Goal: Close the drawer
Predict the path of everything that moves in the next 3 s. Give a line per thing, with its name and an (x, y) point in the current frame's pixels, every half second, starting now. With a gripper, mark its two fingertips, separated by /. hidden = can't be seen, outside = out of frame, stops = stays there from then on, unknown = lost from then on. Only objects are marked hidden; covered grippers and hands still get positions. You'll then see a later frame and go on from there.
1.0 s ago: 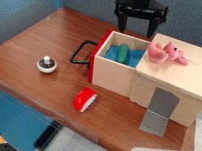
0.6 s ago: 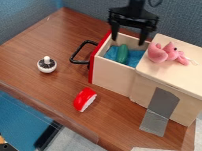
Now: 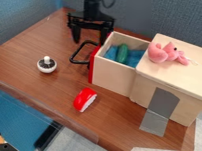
wooden drawer with red front: (117, 63) (117, 63) (117, 63) (119, 64) (132, 68) (144, 72) (157, 76)
green toy cucumber: (122, 55) (122, 55) (122, 55) (125, 56) (134, 58) hidden hidden
blue cloth: (125, 58) (125, 58) (125, 58) (127, 59) (135, 61) hidden hidden
black robot gripper: (77, 43)/(102, 45) (65, 43)/(89, 44) (62, 57)/(85, 59) (73, 59)/(84, 60) (88, 60)/(94, 62) (99, 62)/(109, 64) (111, 63)/(123, 67)

